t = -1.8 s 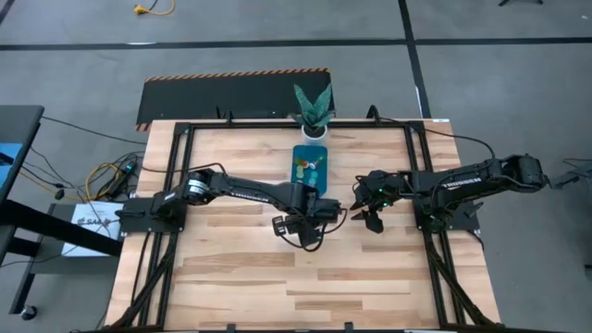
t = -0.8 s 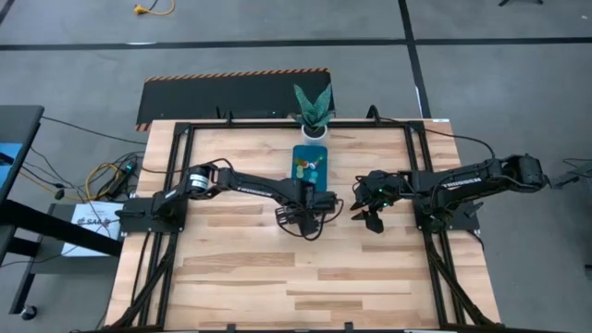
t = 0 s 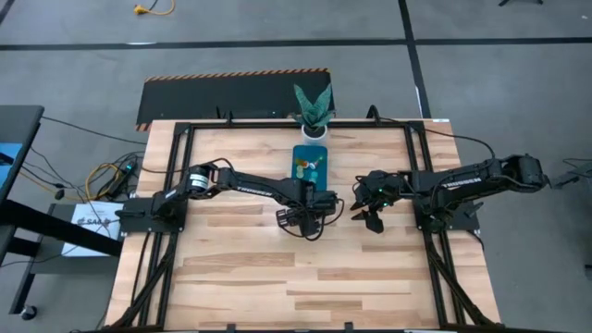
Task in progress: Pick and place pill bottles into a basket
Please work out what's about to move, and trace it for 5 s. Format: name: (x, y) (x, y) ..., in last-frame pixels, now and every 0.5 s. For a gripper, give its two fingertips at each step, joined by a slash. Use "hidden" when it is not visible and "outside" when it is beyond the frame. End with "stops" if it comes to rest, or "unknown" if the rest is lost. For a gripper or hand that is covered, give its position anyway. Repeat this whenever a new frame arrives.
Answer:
robot's left gripper: (316, 218)/(303, 221) (316, 218)/(303, 221) (313, 218)/(307, 220) (312, 220)/(307, 222) (312, 222)/(307, 224) (312, 224)/(307, 226) (312, 221)/(306, 224) (320, 191)/(315, 194) (315, 153)/(312, 158) (320, 155)/(317, 160) (316, 163)/(313, 167)

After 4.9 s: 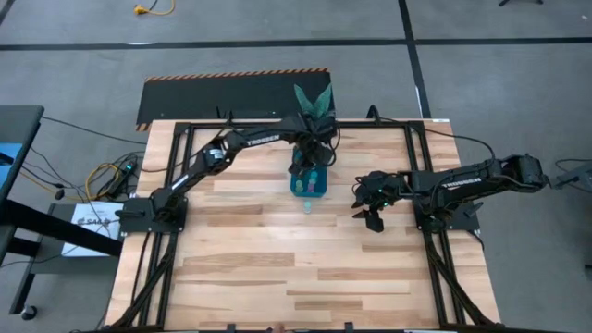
robot's left gripper: (317, 163)/(314, 167) (316, 165)/(313, 169) (308, 167)/(305, 171) (307, 165)/(304, 170) (311, 210)/(305, 213) (305, 212)/(295, 215) (312, 211)/(302, 215) (314, 201)/(305, 207) (314, 204)/(305, 210) stops

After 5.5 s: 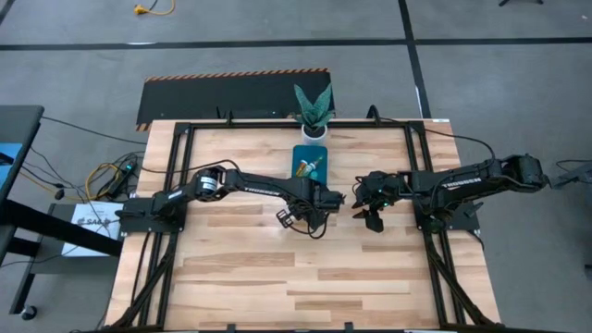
robot's left gripper: (306, 208)/(302, 210) (298, 207)/(293, 210) (303, 188)/(298, 192) (304, 163)/(301, 168) (304, 152)/(301, 156) (305, 156)/(303, 161) stops

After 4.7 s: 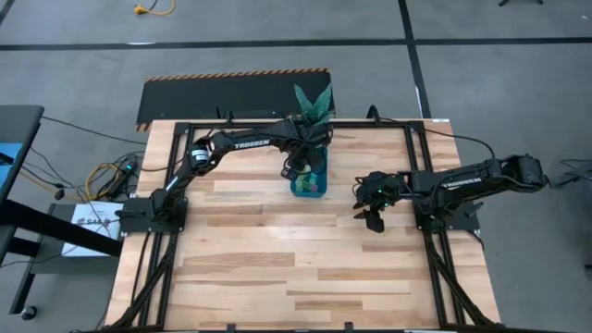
robot's left gripper: (306, 158)/(303, 164) (304, 159)/(301, 164) (304, 159)/(301, 165) (305, 159)/(302, 165) (306, 161)/(302, 168) (306, 157)/(303, 166) (301, 161)/(298, 172) (310, 187)/(308, 200) (293, 195)/(290, 210) (263, 177)/(262, 190) (257, 192)/(257, 202)
robot's right gripper: (354, 217)/(353, 209) (354, 217)/(353, 209) (354, 217)/(354, 209) (354, 217)/(354, 209) (354, 217)/(354, 209) (354, 217)/(354, 209) (354, 217)/(354, 209) (341, 219)/(338, 210) (357, 240)/(348, 232) (396, 233)/(386, 223) (388, 226)/(382, 216)

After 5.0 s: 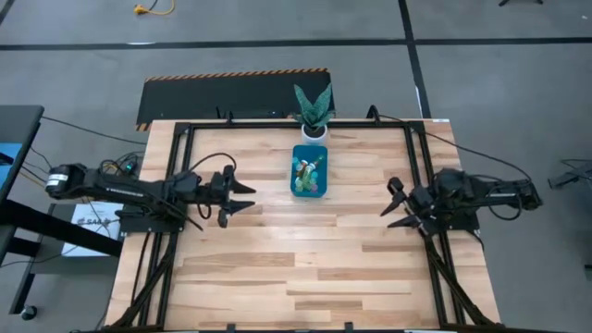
robot's left gripper: (257, 192)/(257, 202) (241, 189)/(240, 200) (232, 185)/(232, 195) stops

